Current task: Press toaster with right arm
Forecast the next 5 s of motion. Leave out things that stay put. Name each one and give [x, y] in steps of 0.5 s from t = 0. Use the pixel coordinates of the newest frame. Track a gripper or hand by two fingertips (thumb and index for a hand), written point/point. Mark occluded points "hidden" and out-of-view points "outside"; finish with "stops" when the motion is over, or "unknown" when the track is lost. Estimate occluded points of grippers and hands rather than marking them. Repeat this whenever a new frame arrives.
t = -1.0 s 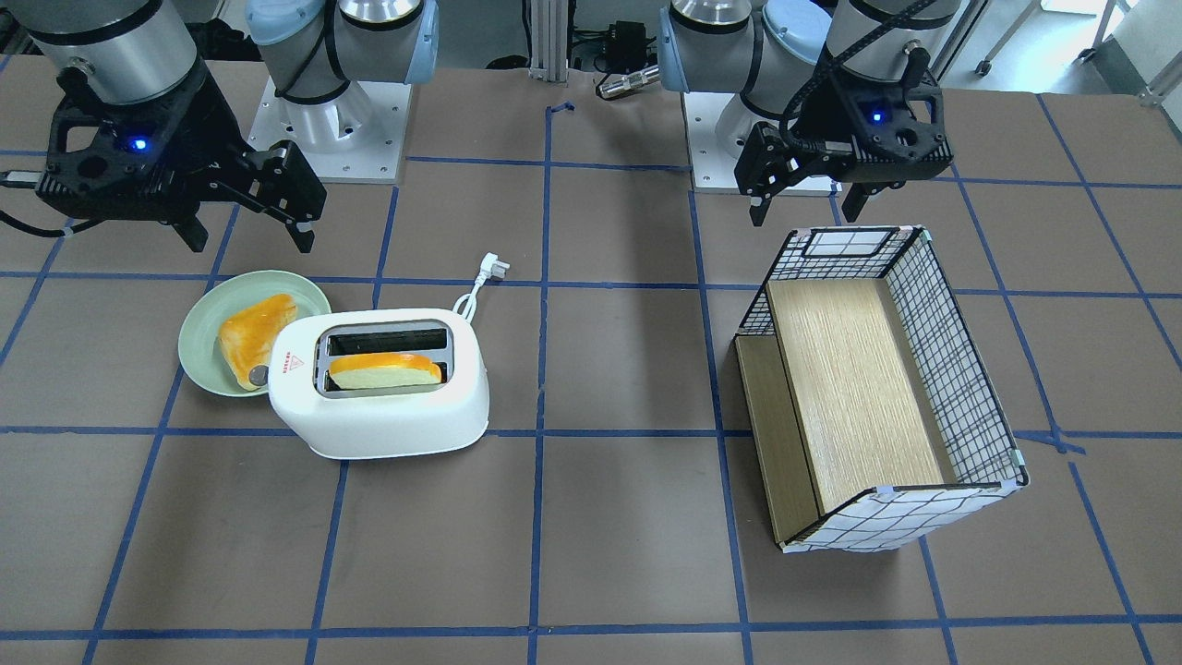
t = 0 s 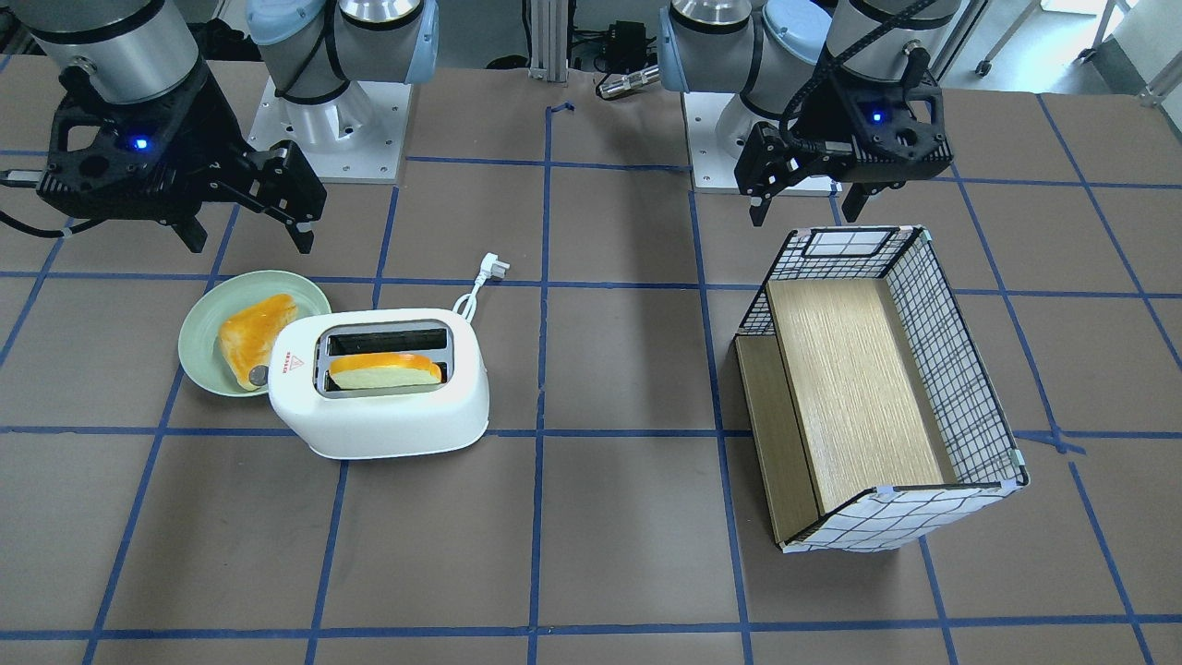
robot's right gripper: [306, 247]/[208, 245] [297, 253]/[201, 253] [232, 271]/[202, 271] [185, 290]/[185, 290] [212, 343]/[212, 343] [203, 371]/[203, 371] [234, 385]/[234, 385] [253, 387]/[253, 387] [265, 387]/[265, 387] stops

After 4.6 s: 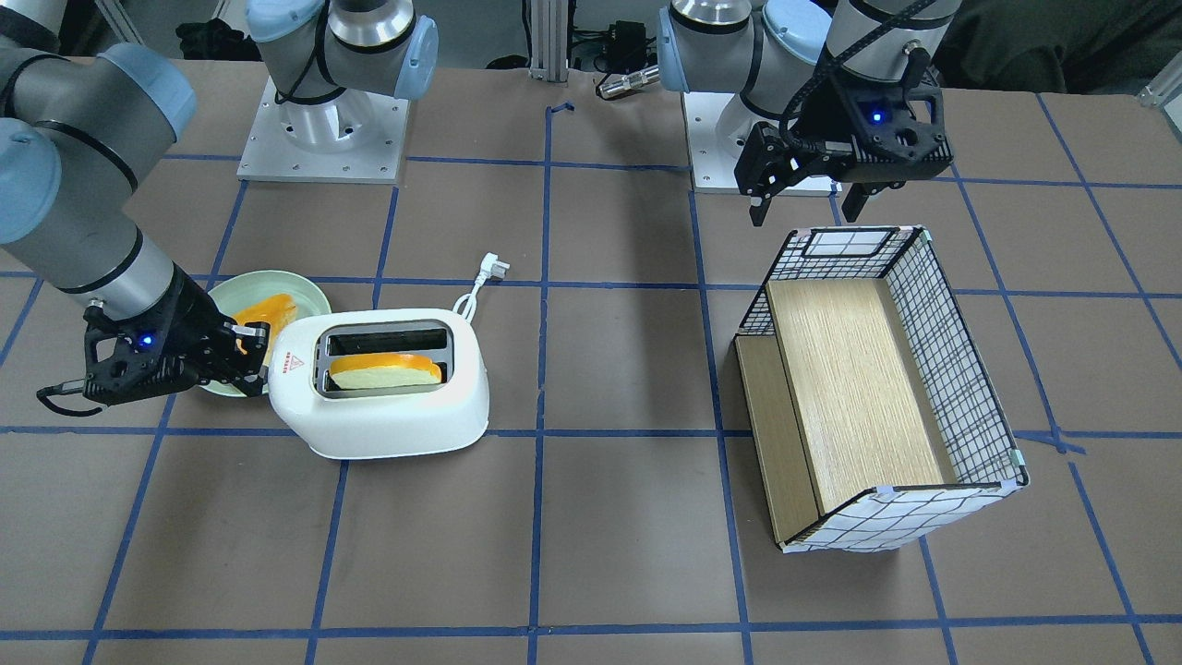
hand on the left: outside outside outside outside outside outside outside outside [1010, 52]/[992, 76] [1029, 42]/[1010, 61] [1058, 26]/[1039, 38]
robot's right gripper: [259, 387]/[259, 387] [266, 389]/[266, 389] [271, 393]/[271, 393] [274, 399]/[274, 399] [268, 404]/[268, 404] [231, 377]/[231, 377] [166, 316]/[166, 316] [155, 241]/[155, 241] [237, 228]/[237, 228] [272, 243]/[222, 242] [303, 237]/[197, 243]

